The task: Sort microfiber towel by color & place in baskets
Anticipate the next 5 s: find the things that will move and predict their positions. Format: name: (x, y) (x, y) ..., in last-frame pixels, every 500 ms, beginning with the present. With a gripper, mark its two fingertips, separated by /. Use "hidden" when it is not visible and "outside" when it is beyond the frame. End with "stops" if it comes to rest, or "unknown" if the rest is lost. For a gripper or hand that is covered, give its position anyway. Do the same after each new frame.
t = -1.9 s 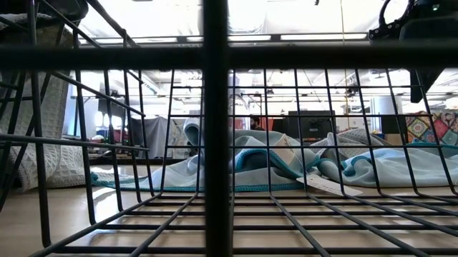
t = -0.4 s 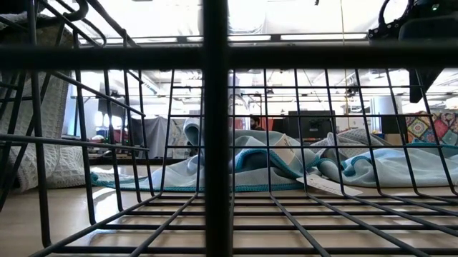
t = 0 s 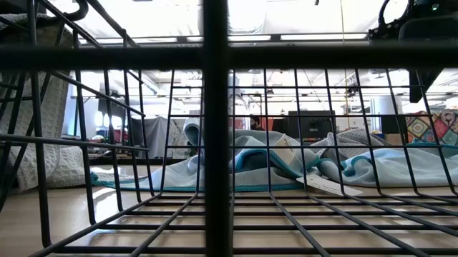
off-white waffle towel: (39, 111) (40, 109) (54, 104) (63, 80) (43, 82) (30, 89) (28, 96) (26, 99) stops
left gripper: (14, 20)/(21, 20) (29, 14)/(36, 14) outside outside outside outside outside outside outside outside (13, 16)/(20, 16)

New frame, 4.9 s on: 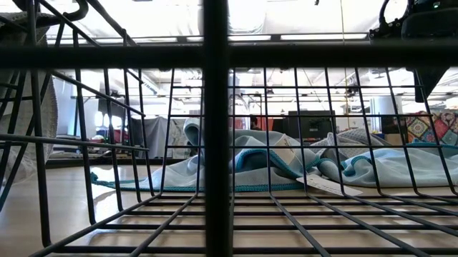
off-white waffle towel: (26, 100) (26, 100) (26, 100) (26, 100) (26, 100) (26, 100) (26, 100) (27, 100) (23, 102) (22, 114) (19, 101)
black wire basket: (25, 96) (25, 96) (25, 96) (25, 96) (25, 96) (25, 96) (25, 96) (25, 96) (25, 95) (22, 76) (21, 71)
left gripper: (13, 16)/(20, 16) (13, 16)/(20, 16) (13, 16)/(20, 16) (13, 16)/(20, 16) (13, 16)/(20, 16) (13, 16)/(20, 16) (10, 16)/(17, 16) (7, 15)/(14, 15) (5, 18)/(12, 18) (4, 30)/(11, 30) outside

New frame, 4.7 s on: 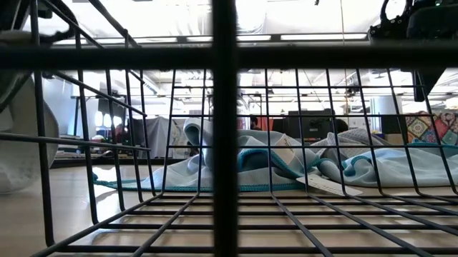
off-white waffle towel: (23, 120) (16, 89) (9, 57) (4, 32) hidden hidden hidden hidden hidden hidden (14, 136)
black wire basket: (20, 64) (22, 76) (23, 87) (24, 96) (24, 96) (24, 96) (24, 96) (24, 96) (24, 96) (30, 100) (44, 111)
left gripper: (4, 36)/(11, 36) outside outside outside outside outside outside outside outside outside (62, 54)/(69, 53)

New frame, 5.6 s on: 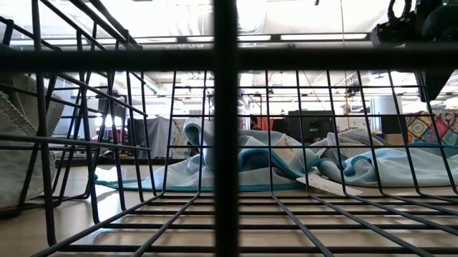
left gripper: outside (154, 6)/(160, 6) (158, 36)/(162, 34) (175, 42)/(179, 40) (155, 32)/(200, 37) (173, 38)/(225, 38) (188, 42)/(244, 31) (189, 42)/(245, 30) (188, 42)/(243, 32) (188, 40)/(239, 32) (188, 37)/(234, 33)
right gripper: (422, 101)/(427, 101) (419, 95)/(423, 95) (385, 62)/(390, 62) (374, 53)/(379, 53) (369, 51)/(373, 52) (365, 45)/(369, 46) (372, 46)/(376, 47) (383, 48)/(388, 50) (395, 50)/(400, 53) (390, 63)/(396, 66) (375, 83)/(380, 84)

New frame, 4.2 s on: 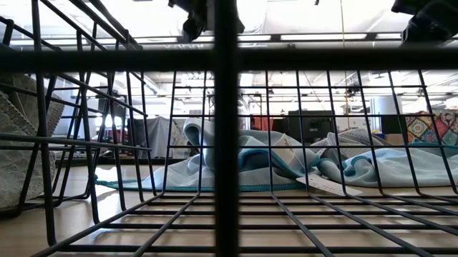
left gripper: (188, 41)/(242, 32) (188, 39)/(237, 32) (188, 36)/(232, 33) (188, 35)/(228, 34) (186, 36)/(223, 37) (184, 40)/(213, 43) stops
right gripper: (399, 51)/(405, 54) (384, 71)/(389, 73) (369, 91)/(374, 92) (356, 111)/(362, 111) (359, 130)/(365, 130) (333, 112)/(337, 112) (345, 118)/(348, 118) (356, 130)/(360, 130) (360, 142)/(365, 142) (361, 144)/(365, 144) (351, 135)/(354, 135)

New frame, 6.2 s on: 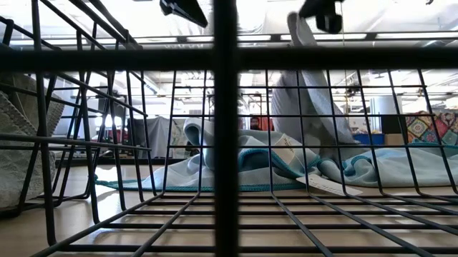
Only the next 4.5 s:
off-white waffle towel: (23, 139) (23, 139) (23, 139) (23, 139) (23, 139) (23, 139) (23, 141) (24, 147) (24, 151) (24, 151)
gray waffle towel: (311, 104) (290, 88) (268, 72) (247, 56) (214, 43) (133, 39) (107, 52) (104, 67) (101, 68) (100, 68)
right gripper: (298, 16)/(302, 18) outside outside outside outside outside outside (113, 27)/(120, 27) (110, 23)/(136, 33) (109, 21)/(147, 37)

